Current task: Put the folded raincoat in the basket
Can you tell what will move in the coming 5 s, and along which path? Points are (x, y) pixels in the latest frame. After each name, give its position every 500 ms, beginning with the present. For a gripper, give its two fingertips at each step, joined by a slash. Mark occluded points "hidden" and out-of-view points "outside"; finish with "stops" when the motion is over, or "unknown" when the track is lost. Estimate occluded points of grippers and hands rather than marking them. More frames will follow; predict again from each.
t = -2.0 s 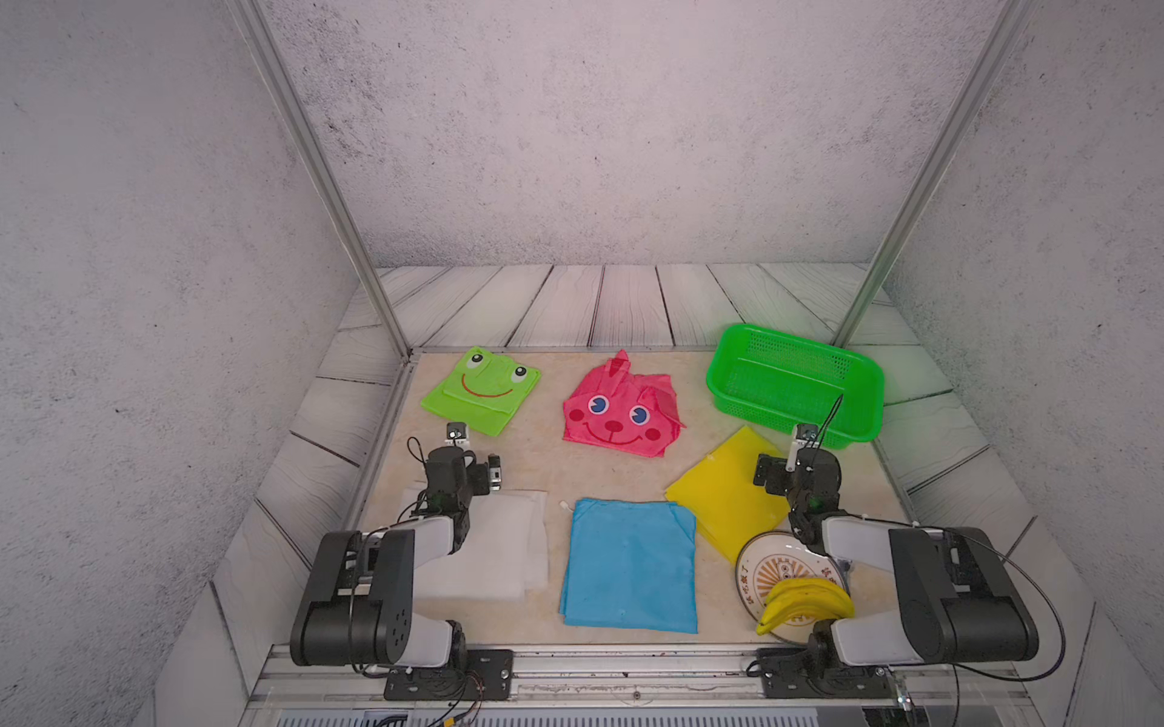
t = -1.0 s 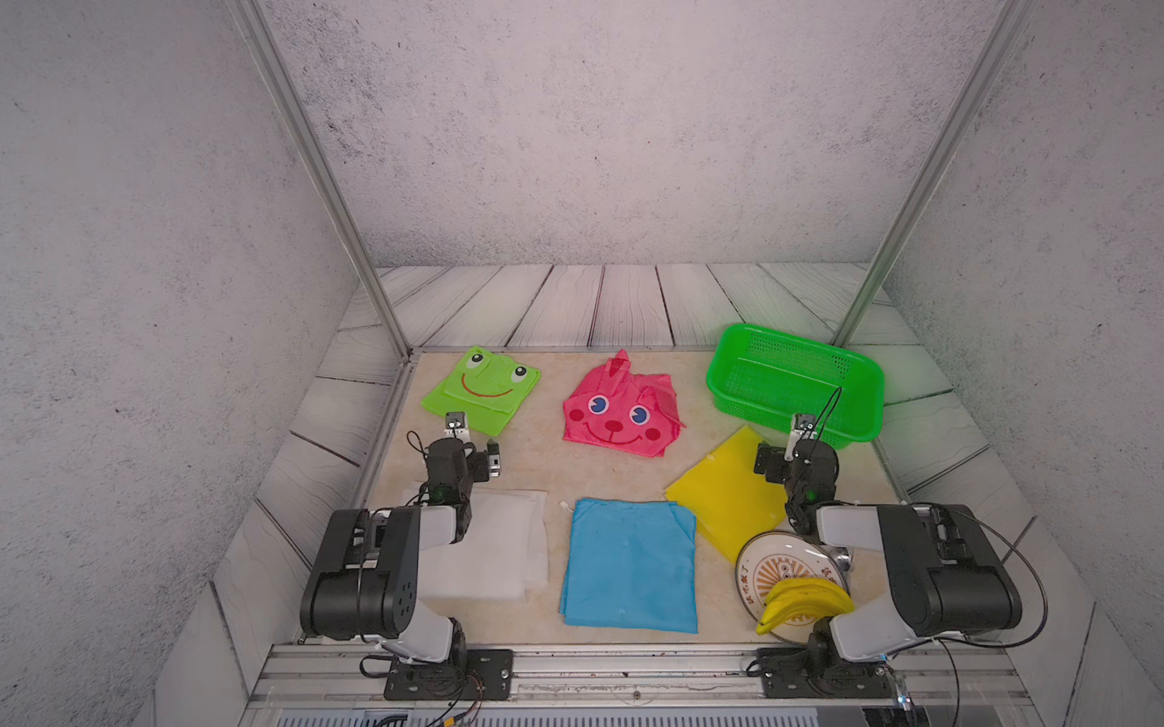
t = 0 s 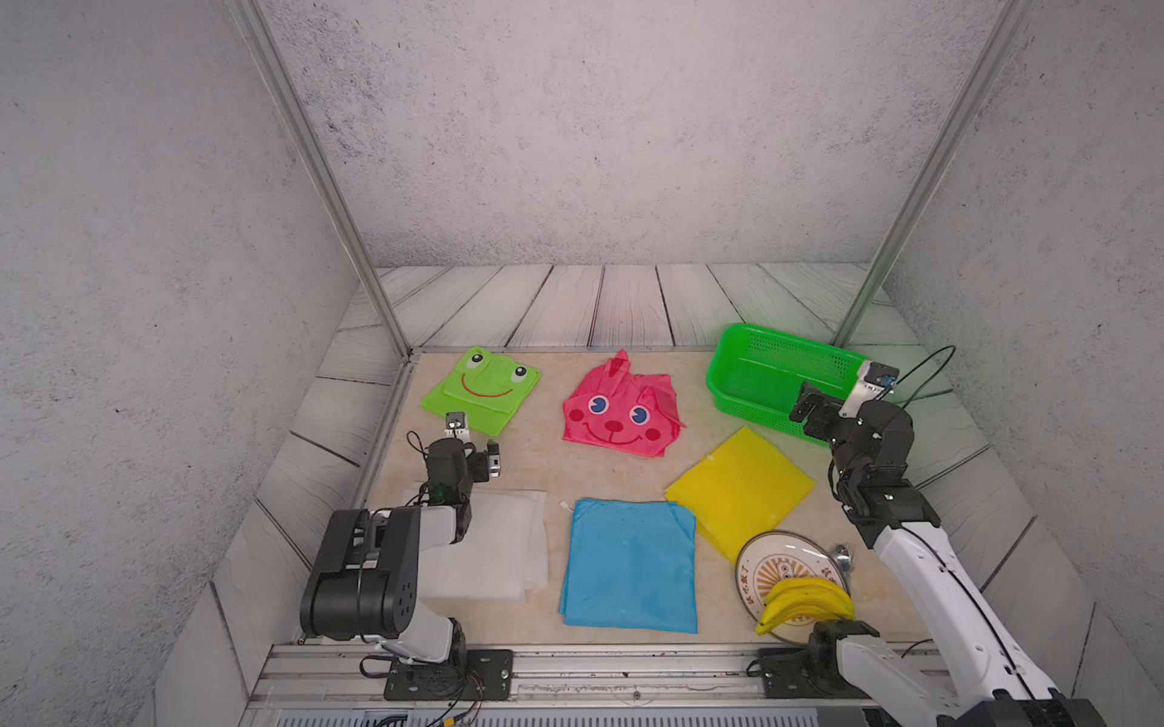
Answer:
folded yellow raincoat: (740, 491) (740, 491) (740, 491) (740, 491) (740, 491) (741, 490) (743, 489) (742, 484) (733, 474) (717, 474) (714, 472)
robot's left gripper: (443, 446)/(489, 442) (450, 439)/(494, 439) (524, 381)/(561, 398) (636, 451)/(663, 458) (659, 482)/(685, 481) (679, 498)/(698, 496) (692, 496)/(693, 496) (690, 478)/(691, 479) (715, 467)/(715, 468) (709, 460)/(709, 462) (716, 451)/(715, 453)
robot's right gripper: (803, 384)/(855, 400) (747, 417)/(787, 429) (748, 442)/(791, 456) (776, 449)/(824, 468) (784, 457)/(833, 477) (780, 454)/(829, 473) (797, 454)/(849, 476) (799, 448)/(845, 470) (790, 431)/(832, 459) (763, 420)/(798, 455) (738, 426)/(768, 465)

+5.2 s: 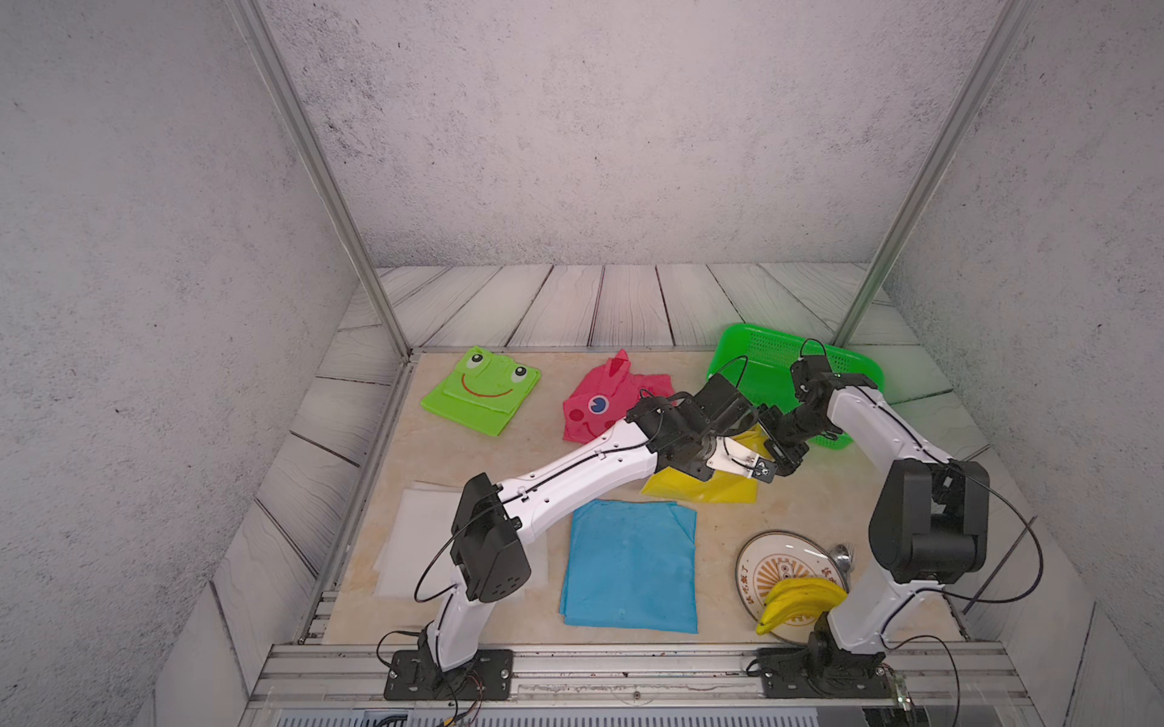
folded yellow raincoat: (713, 471) (709, 463) (711, 457) (709, 451) (705, 449) (705, 452) (751, 469) (823, 492) (835, 480) (837, 476) (828, 454)
robot's left gripper: (712, 445)/(712, 447) (706, 431)/(706, 433) (698, 424)/(698, 425) (698, 405)/(698, 406) (700, 413)/(700, 415) (697, 408)/(696, 436) (676, 334)/(707, 379) (681, 366)/(720, 386) (689, 367)/(729, 378) (694, 379)/(728, 388) (686, 389)/(716, 398)
robot's right gripper: (735, 436)/(760, 470) (751, 448)/(751, 449) (747, 429)/(766, 460) (728, 418)/(749, 464) (716, 435)/(718, 441) (730, 440)/(731, 444) (794, 446)/(796, 450) (866, 461)/(870, 465) (884, 445)/(887, 449) (884, 442)/(888, 446) (864, 411)/(869, 414)

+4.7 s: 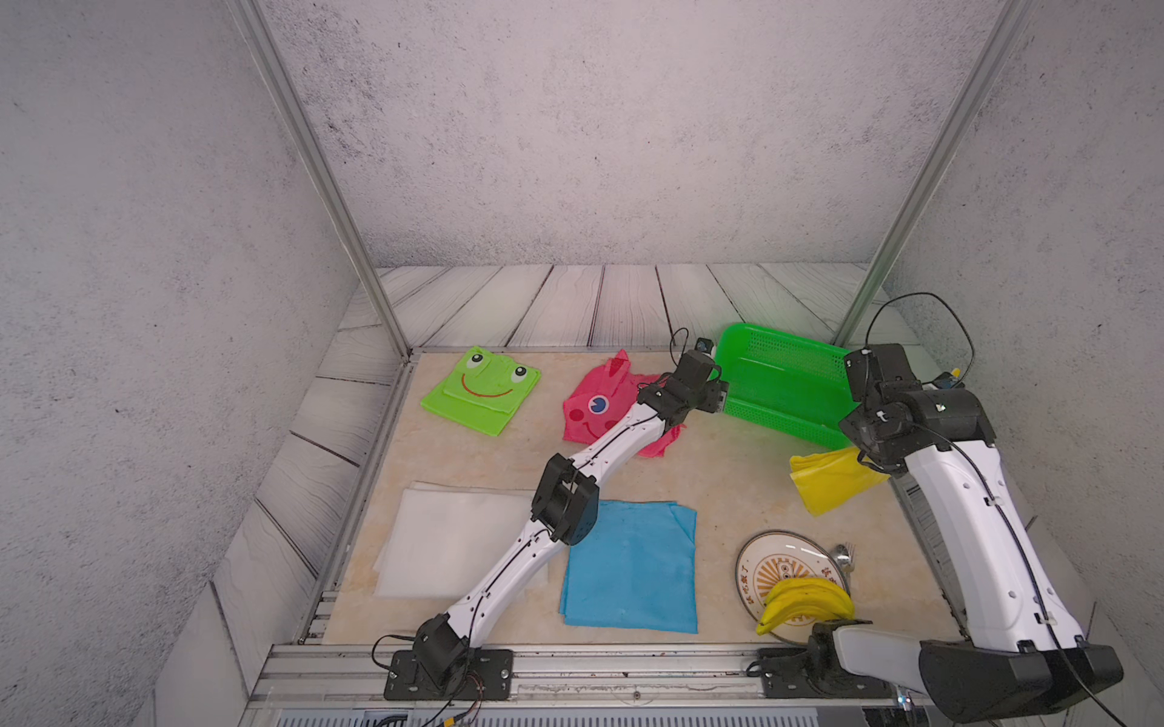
folded yellow raincoat: (837, 476) (824, 443) (818, 434) (833, 450) (843, 464) (840, 458) (838, 457) (836, 457) (834, 457) (829, 460) (797, 460)
green plastic basket: (795, 385) (789, 387) (788, 387) (788, 387) (787, 389) (785, 392) (783, 406) (785, 421) (794, 439) (793, 450) (768, 445)
robot's left gripper: (694, 381)/(724, 388) (682, 394)/(713, 403) (675, 422)/(707, 435) (724, 410)/(726, 455) (729, 405)/(733, 444) (728, 416)/(727, 447) (719, 437)/(717, 461) (721, 442)/(720, 453) (728, 452)/(728, 458) (751, 483)/(751, 491) (725, 487)/(730, 505)
robot's right gripper: (881, 440)/(885, 444) (856, 401)/(861, 403) (846, 397)/(850, 399) (872, 407)/(877, 410) (887, 423)/(891, 426) (878, 414)/(883, 417) (873, 415)/(878, 417) (883, 415)/(887, 418) (882, 420)/(887, 424) (874, 428)/(877, 432) (826, 439)/(828, 443)

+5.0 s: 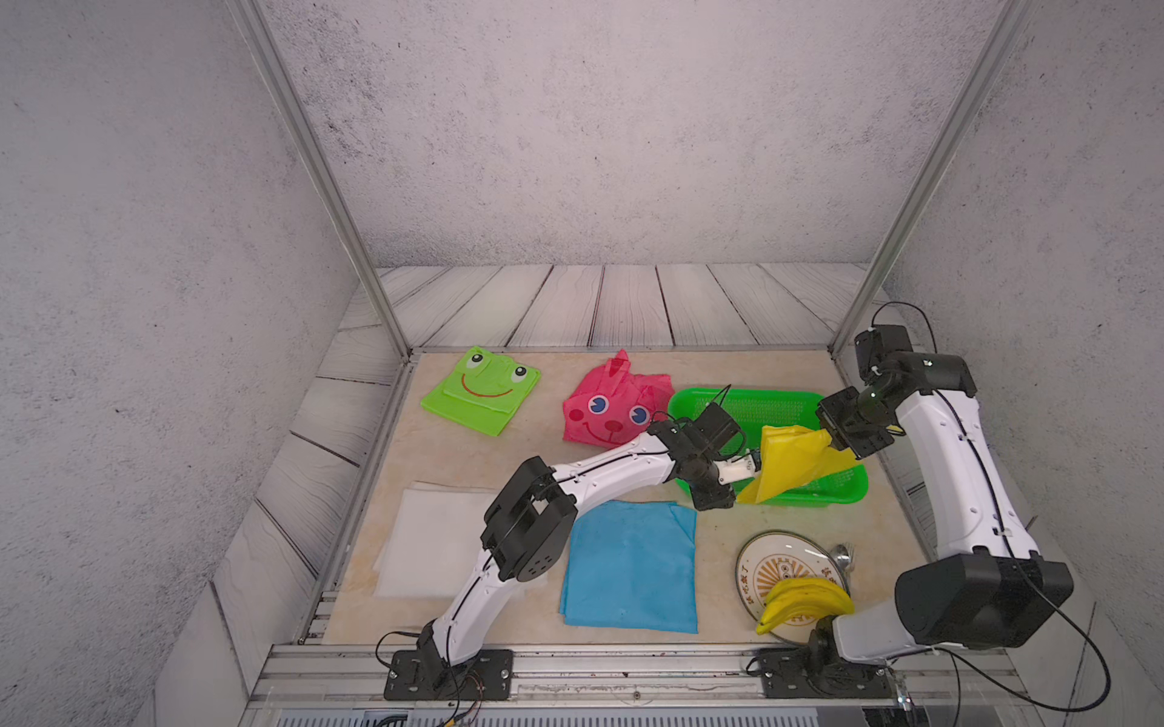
folded yellow raincoat: (797, 460) (789, 465) (780, 476) (772, 457) (764, 458) stops
robot's left gripper: (725, 487)/(730, 505) (680, 430)/(691, 457) (630, 415)/(647, 439) (603, 412)/(624, 432) (599, 414)/(621, 433) (599, 414)/(620, 433) (589, 408)/(611, 431) (561, 412)/(585, 434) (533, 431)/(559, 450) (552, 461)/(576, 483) (582, 484)/(594, 512)
robot's right gripper: (826, 439)/(828, 443) (821, 452)/(823, 456) (808, 462)/(810, 466) (778, 435)/(781, 438) (767, 451)/(768, 454) (757, 441)/(765, 455) (755, 411)/(777, 443) (758, 424)/(782, 436) (757, 438)/(781, 444) (756, 415)/(788, 422) (712, 517)/(742, 520)

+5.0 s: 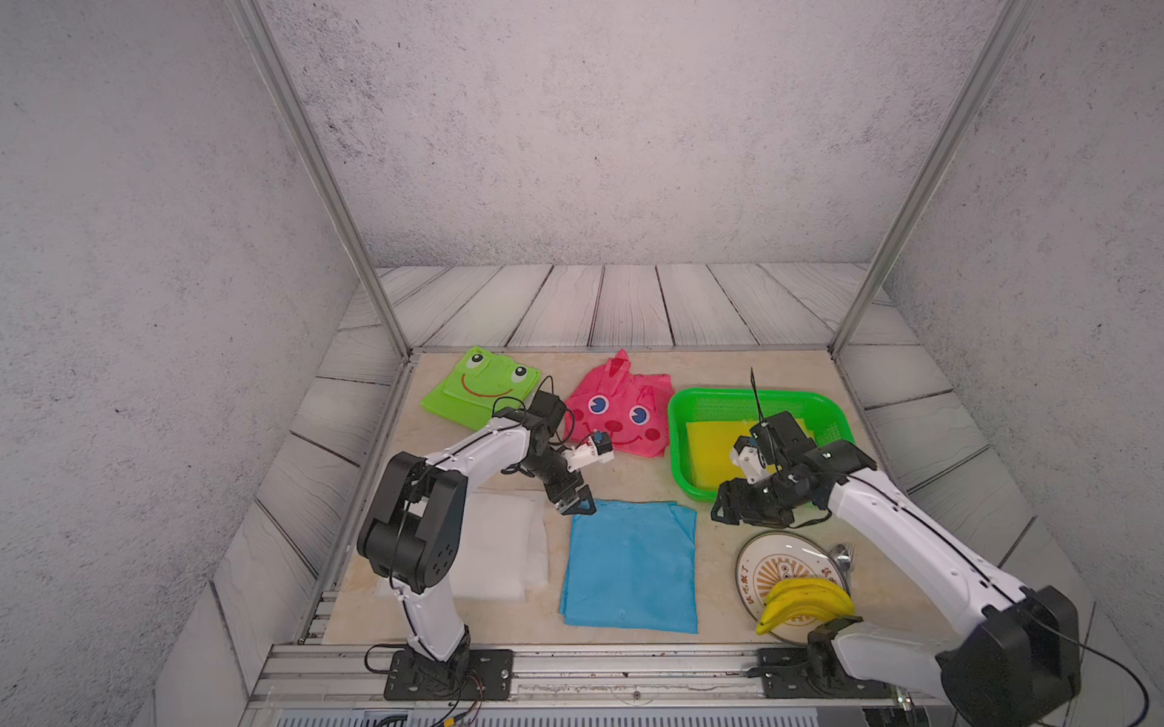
folded blue raincoat: (631, 565) (631, 565) (634, 567) (627, 582) (621, 577) (618, 566) (617, 555) (623, 533) (655, 486) (691, 436) (726, 442)
robot's left gripper: (582, 484)/(594, 512) (592, 498)/(594, 523) (591, 517)/(591, 518) (574, 530)/(573, 532) (584, 515)/(584, 516) (585, 497)/(585, 499) (588, 485)/(587, 487) (581, 434)/(581, 469) (598, 435)/(594, 486) (599, 410)/(608, 456) (600, 405)/(613, 447)
robot's right gripper: (712, 517)/(742, 520) (702, 525)/(728, 529) (697, 512)/(723, 514) (681, 526)/(706, 524) (663, 499)/(681, 479) (649, 521)/(661, 496) (653, 530)/(656, 520) (657, 512)/(658, 511) (685, 491)/(685, 490) (713, 444)/(714, 444) (751, 437)/(752, 437)

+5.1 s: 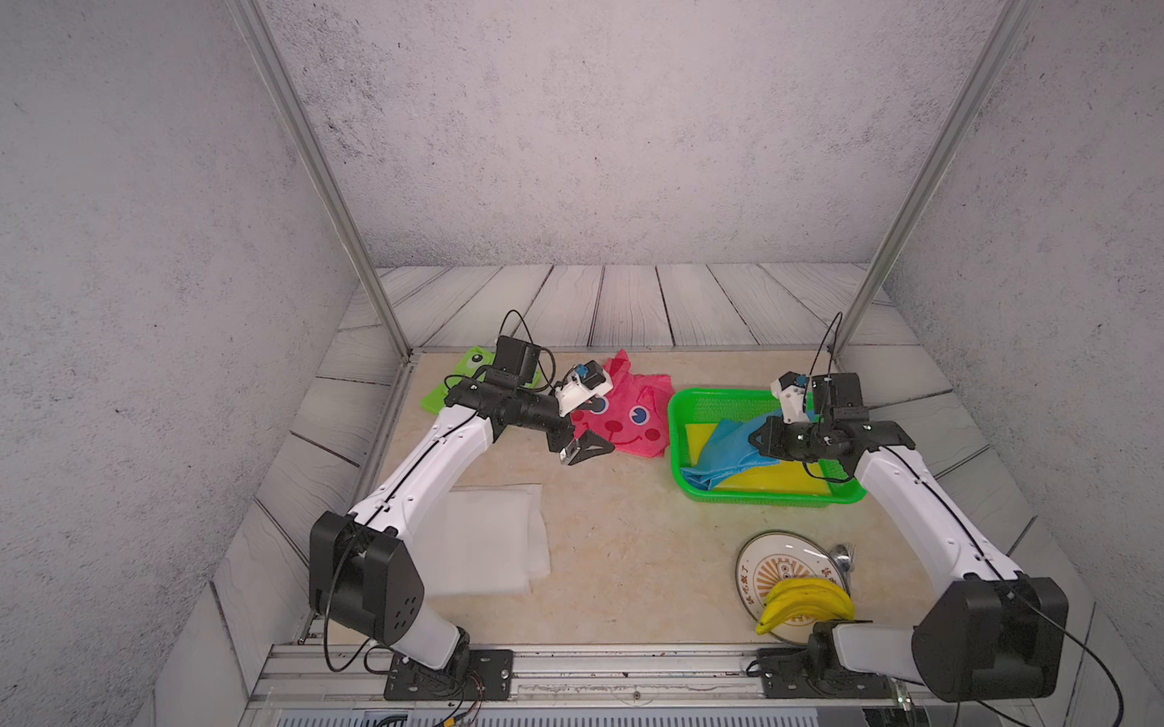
folded blue raincoat: (733, 451) (717, 416) (735, 451) (747, 451) stops
robot's left gripper: (600, 406)/(613, 448) (601, 414)/(614, 452) (606, 423)/(619, 461) (626, 437)/(642, 475) (633, 429)/(652, 466) (625, 439)/(645, 475) (599, 441)/(621, 473) (592, 439)/(614, 470) (525, 444)/(553, 473) (462, 459)/(499, 485) (408, 478)/(455, 494)
robot's right gripper: (749, 439)/(750, 440) (729, 407)/(729, 407) (762, 463)/(763, 463) (776, 463)/(796, 468) (816, 455)/(844, 462) (786, 478)/(798, 480) (783, 482)/(798, 483) (777, 451)/(795, 453) (735, 485)/(748, 485) (734, 479)/(750, 479) (721, 416)/(743, 412)

